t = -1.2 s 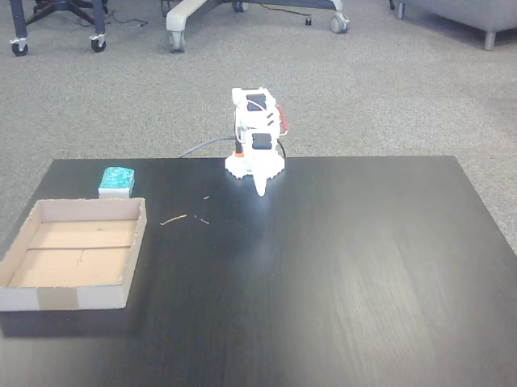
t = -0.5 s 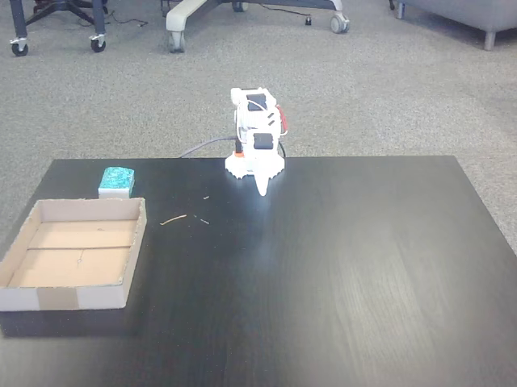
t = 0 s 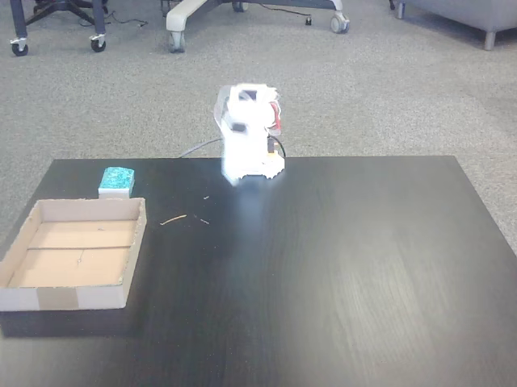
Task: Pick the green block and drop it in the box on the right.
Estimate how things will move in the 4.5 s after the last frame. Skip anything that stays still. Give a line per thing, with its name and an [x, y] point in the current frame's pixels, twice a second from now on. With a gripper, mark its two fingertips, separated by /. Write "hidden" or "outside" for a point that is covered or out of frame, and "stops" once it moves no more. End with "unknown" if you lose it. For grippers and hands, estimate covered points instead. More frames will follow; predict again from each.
green and white block: [116, 184] [116, 184] [112, 179] [102, 168] [92, 168] [79, 208] [66, 249] [61, 265] stops
white robot gripper: [233, 183]/[234, 185] [144, 176]/[179, 179] [88, 170]/[139, 174] [85, 166]/[123, 171] [96, 164]/[123, 169] [169, 172]/[185, 176] [242, 180]/[247, 183] [267, 195]/[267, 197] stops

